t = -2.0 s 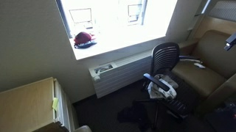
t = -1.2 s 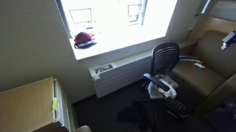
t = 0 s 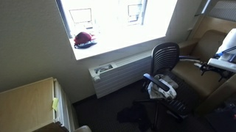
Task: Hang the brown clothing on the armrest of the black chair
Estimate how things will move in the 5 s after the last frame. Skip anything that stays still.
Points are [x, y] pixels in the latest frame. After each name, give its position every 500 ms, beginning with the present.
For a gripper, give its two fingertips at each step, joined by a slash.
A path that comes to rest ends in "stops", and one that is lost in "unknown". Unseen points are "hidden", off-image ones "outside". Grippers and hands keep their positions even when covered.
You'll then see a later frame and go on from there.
gripper: [217, 79]/[202, 74] [206, 88]/[193, 82] [200, 87]/[189, 81] [191, 90]/[182, 83] [188, 91]/[180, 85] [177, 85]/[171, 78] [180, 86]/[173, 80] [182, 90]/[176, 84] [179, 89]/[174, 82] [174, 87]/[169, 81] [174, 89]/[170, 85]

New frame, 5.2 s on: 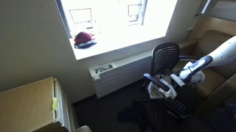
brown clothing: [163, 87] [164, 87] [168, 83] [170, 78] [171, 69] [176, 53] [172, 56] [165, 63] [160, 71] [156, 87] [156, 89]
white cloth: [163, 87] [166, 86] [172, 80] [170, 76] [160, 83] stops
gripper: [175, 90]/[172, 87] [174, 85]/[174, 84] [176, 70]/[176, 70] [175, 60]/[175, 60] [178, 46]/[178, 45] [183, 28]/[183, 28] [181, 13]/[182, 13] [165, 30]/[165, 29] [156, 52]/[156, 51] [159, 77]/[159, 76] [159, 81]/[159, 81]

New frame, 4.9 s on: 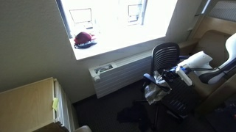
brown clothing: [156, 89] [156, 86] [158, 80] [161, 85] [162, 88] [160, 87] [154, 80] [154, 63] [161, 51] [165, 48] [165, 55]
gripper: [159, 81]/[159, 81] [156, 70]/[156, 70] [152, 63]/[152, 63] [161, 80]/[160, 79] [162, 88]/[161, 86] [148, 76]/[148, 76] [138, 64]/[138, 64] [148, 41]/[148, 40] [165, 22]/[165, 22] [170, 18]/[170, 18] [166, 29]/[166, 29]

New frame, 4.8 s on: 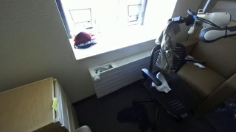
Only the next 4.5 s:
brown clothing: [166, 48] [161, 64] [156, 74] [154, 76] [153, 79] [152, 81] [152, 80] [152, 80] [150, 83] [150, 86]
gripper: [169, 20]/[169, 20] [160, 42]/[160, 42] [151, 68]/[151, 68] [140, 88]/[140, 88] [137, 83]/[136, 83] [138, 69]/[136, 71] [139, 68]/[136, 72] [138, 65]/[136, 71] [142, 64]/[138, 68] [145, 59]/[140, 61]

